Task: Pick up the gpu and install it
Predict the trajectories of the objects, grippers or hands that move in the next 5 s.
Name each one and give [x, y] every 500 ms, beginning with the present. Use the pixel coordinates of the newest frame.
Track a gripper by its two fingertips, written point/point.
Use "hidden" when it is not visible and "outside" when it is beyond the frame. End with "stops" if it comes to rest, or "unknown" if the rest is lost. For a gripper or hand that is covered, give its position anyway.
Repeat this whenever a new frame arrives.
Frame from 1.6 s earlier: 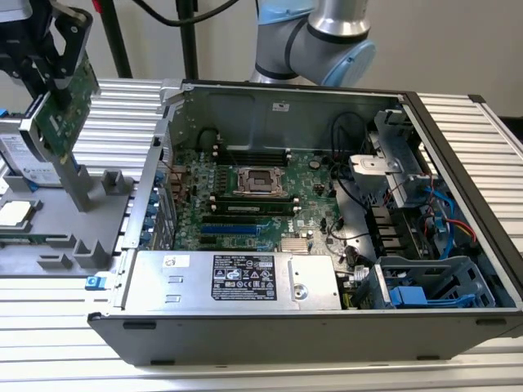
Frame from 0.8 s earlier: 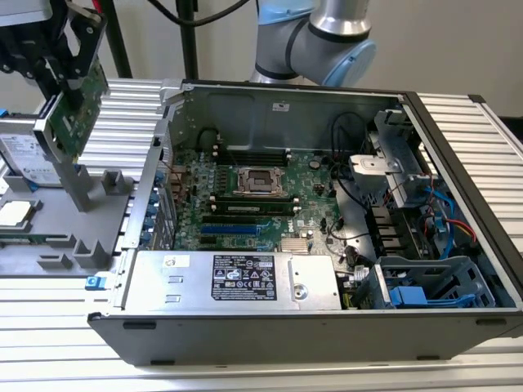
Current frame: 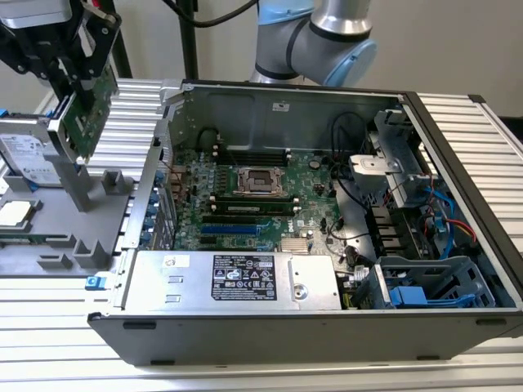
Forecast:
graphics card: [83, 103] [88, 103] [93, 103] [97, 103] [101, 103] [105, 104] [110, 104] [116, 104] [121, 104] [127, 104] [133, 104]
black two-finger gripper: [74, 110]/[89, 109] [79, 110]/[94, 109] [85, 110]/[99, 109] [89, 110]/[104, 110] [93, 111]/[108, 110] [97, 111]/[112, 110] [103, 111]/[117, 110] [108, 111]/[122, 110] [113, 111]/[128, 110] [119, 111]/[134, 110] [126, 111]/[141, 111]

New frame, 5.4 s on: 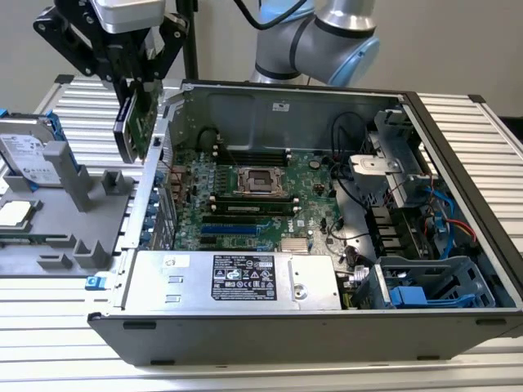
graphics card: [137, 105] [142, 105] [147, 105] [153, 105] [159, 105] [164, 105] [170, 105] [177, 105] [184, 105] [190, 105] [197, 105]
black two-finger gripper: [131, 112]/[145, 111] [135, 112]/[150, 111] [141, 112]/[155, 111] [147, 112]/[161, 112] [152, 112]/[167, 112] [158, 112]/[172, 112] [163, 113]/[178, 113] [170, 113]/[185, 113] [177, 113]/[192, 113] [183, 113]/[199, 113] [189, 113]/[205, 113]

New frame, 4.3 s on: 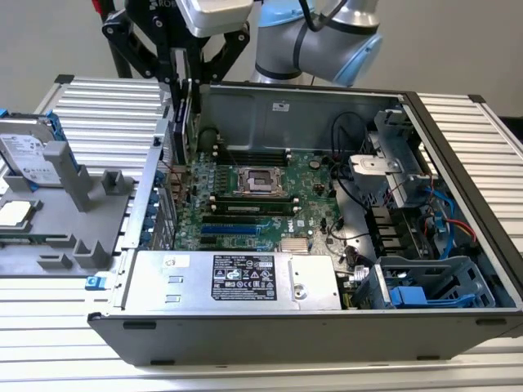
graphics card: [188, 105] [194, 105] [200, 105] [207, 105] [214, 106] [220, 106] [226, 106] [233, 106] [239, 106] [246, 106] [251, 106]
black two-finger gripper: [181, 113]/[196, 113] [187, 113]/[203, 113] [193, 113]/[209, 113] [199, 113]/[216, 114] [206, 113]/[223, 114] [212, 113]/[229, 114] [219, 113]/[236, 114] [225, 113]/[243, 114] [232, 114]/[250, 114] [238, 114]/[256, 114] [243, 114]/[261, 115]

